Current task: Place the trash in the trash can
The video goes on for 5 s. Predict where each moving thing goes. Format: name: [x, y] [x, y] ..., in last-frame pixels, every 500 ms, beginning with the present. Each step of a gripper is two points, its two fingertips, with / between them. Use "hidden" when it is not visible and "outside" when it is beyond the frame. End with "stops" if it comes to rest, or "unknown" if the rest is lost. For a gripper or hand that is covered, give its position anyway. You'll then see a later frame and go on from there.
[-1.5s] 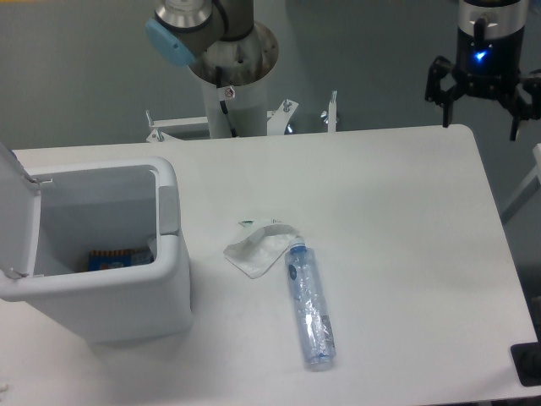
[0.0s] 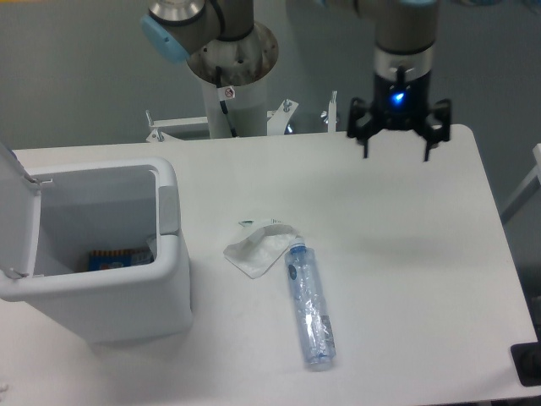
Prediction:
white plastic wrapper: [260, 247] [260, 247] [260, 247] [262, 247] [264, 247] [267, 247] [274, 245] [301, 247] [321, 244] [270, 225] [179, 210]
gripper: [417, 157]/[362, 156] [344, 208]/[295, 197] [296, 236]/[258, 211] [263, 251]/[232, 221] [249, 248]/[240, 239] [244, 241]/[244, 241] [248, 226]/[248, 226] [278, 238]/[278, 238] [314, 234]/[314, 234] [250, 204]/[250, 204] [131, 189]/[131, 189]

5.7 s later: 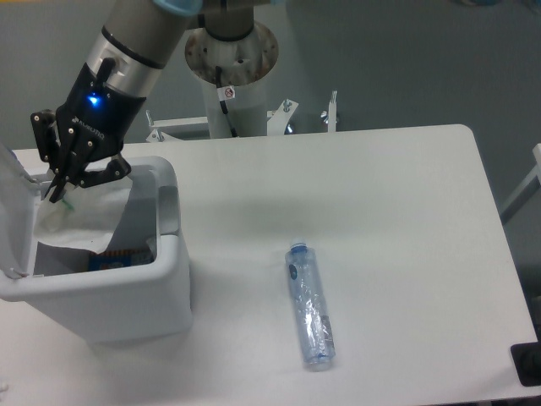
white plastic wrapper: [82, 215] [108, 252] [120, 263] stops
gripper: [52, 199]/[52, 199] [86, 222]/[28, 183] [169, 223]/[101, 190] [364, 216]/[293, 210] [402, 244]/[340, 248] [400, 270]/[345, 275] [355, 305]/[305, 306] [350, 326]/[301, 326] [348, 332]/[301, 331] [342, 332]/[296, 331] [334, 333]/[303, 332]

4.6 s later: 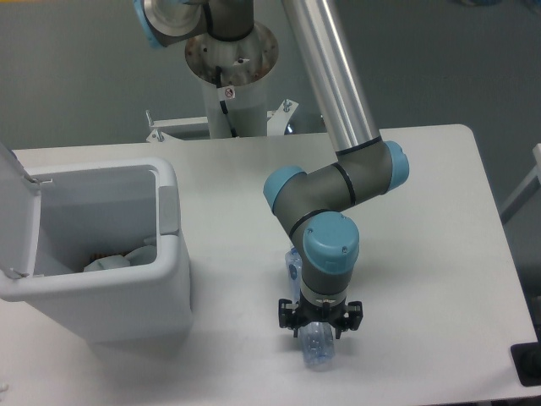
clear plastic bottle: [310, 305] [312, 304] [314, 304] [316, 303] [332, 313] [344, 327] [296, 298] [174, 256] [91, 244] [58, 245] [134, 239]
gripper: [339, 333]/[296, 332] [334, 332]/[303, 331] [332, 332]/[306, 331] [332, 332]/[308, 331] [350, 347]/[321, 347] [381, 368]/[348, 373] [328, 323]/[283, 323] [168, 273]/[120, 265] [61, 264]/[19, 252] [69, 274]/[8, 253] [101, 271]/[24, 248]

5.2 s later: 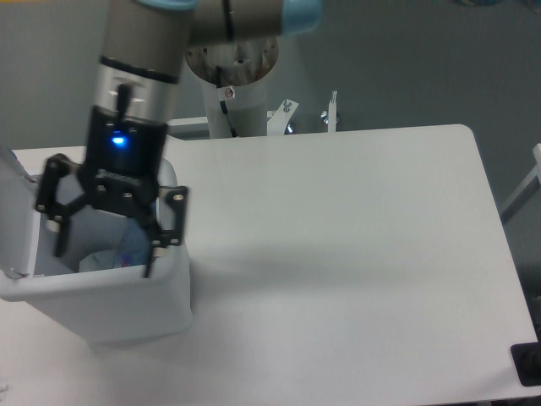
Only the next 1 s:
gripper: [148, 274]/[69, 256] [330, 269]/[252, 266] [441, 252]/[367, 256]

